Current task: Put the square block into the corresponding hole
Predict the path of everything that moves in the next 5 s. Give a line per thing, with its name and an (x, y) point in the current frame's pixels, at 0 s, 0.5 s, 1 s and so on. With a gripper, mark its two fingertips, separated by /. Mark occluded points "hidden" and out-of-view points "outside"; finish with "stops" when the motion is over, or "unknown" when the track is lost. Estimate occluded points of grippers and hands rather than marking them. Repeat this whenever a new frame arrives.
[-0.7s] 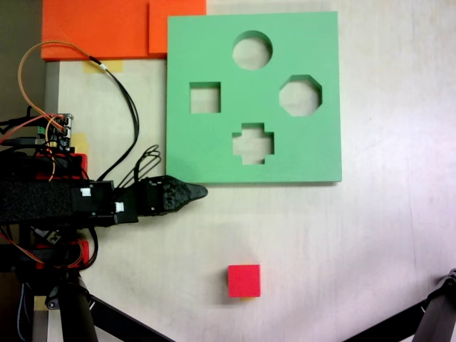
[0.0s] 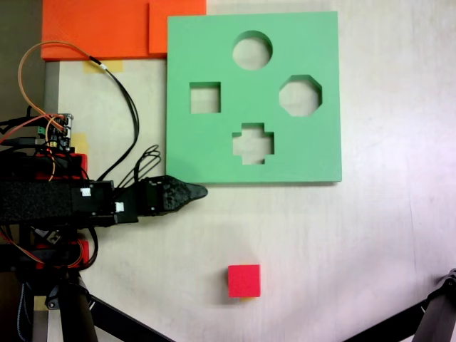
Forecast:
red square block: (244, 281) (244, 281) (244, 281) (244, 281) (244, 281) hidden hidden (244, 279) (232, 233) (219, 187) (207, 140)
gripper: (201, 196)/(171, 200) (202, 204)/(172, 204) (198, 255)/(178, 229) (179, 256)/(157, 225) (236, 301)/(194, 244) (255, 302)/(214, 248) (250, 297)/(214, 249) (229, 278)/(206, 248) (223, 275)/(204, 248) (223, 277)/(201, 247) (207, 162)/(173, 149)

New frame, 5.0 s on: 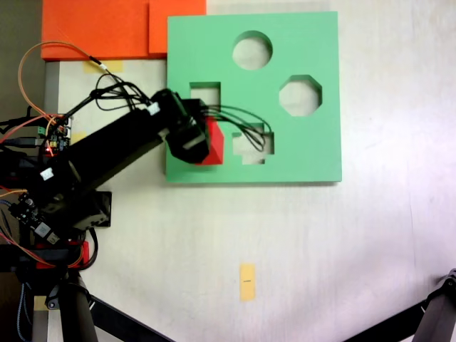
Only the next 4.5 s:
red square block: (207, 140) (205, 111) (203, 92) stops
gripper: (207, 162)/(173, 149) (214, 114)/(179, 107) (211, 114)/(177, 106) (210, 110)/(177, 104) (210, 111)/(177, 105) (235, 108)/(172, 98) (240, 128)/(167, 111) (207, 246)/(173, 218) (189, 211)/(153, 206) (199, 207)/(171, 204)

